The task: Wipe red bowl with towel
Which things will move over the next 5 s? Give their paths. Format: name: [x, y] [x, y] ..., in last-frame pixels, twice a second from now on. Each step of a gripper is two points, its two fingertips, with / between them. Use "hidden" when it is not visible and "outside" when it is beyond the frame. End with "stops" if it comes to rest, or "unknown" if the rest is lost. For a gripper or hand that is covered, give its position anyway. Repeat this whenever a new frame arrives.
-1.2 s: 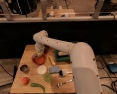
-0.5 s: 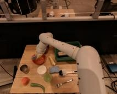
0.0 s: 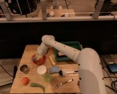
small blue-gray towel: [34, 59] [34, 61] [35, 61] [36, 60] [35, 58] [32, 58] [34, 60] [36, 61] [38, 60] [37, 58] [34, 60]
robot's right gripper: [35, 60]/[35, 59] [35, 61]/[35, 60] [36, 62]/[35, 61] [38, 61]/[37, 60] [37, 58]/[36, 58] [33, 59]/[32, 58] [32, 61]/[31, 60] [37, 62]/[37, 61] [39, 60]/[39, 60] [37, 58]/[37, 58] [33, 59]/[33, 59]

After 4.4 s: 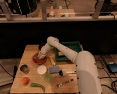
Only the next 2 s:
small blue-gray towel: [37, 58] [34, 59] [33, 61] [37, 61] [38, 59]
robot's right gripper: [38, 58]/[38, 58] [33, 59]/[33, 58] [33, 61]/[33, 61] [38, 61]/[38, 61] [39, 59]/[39, 59]

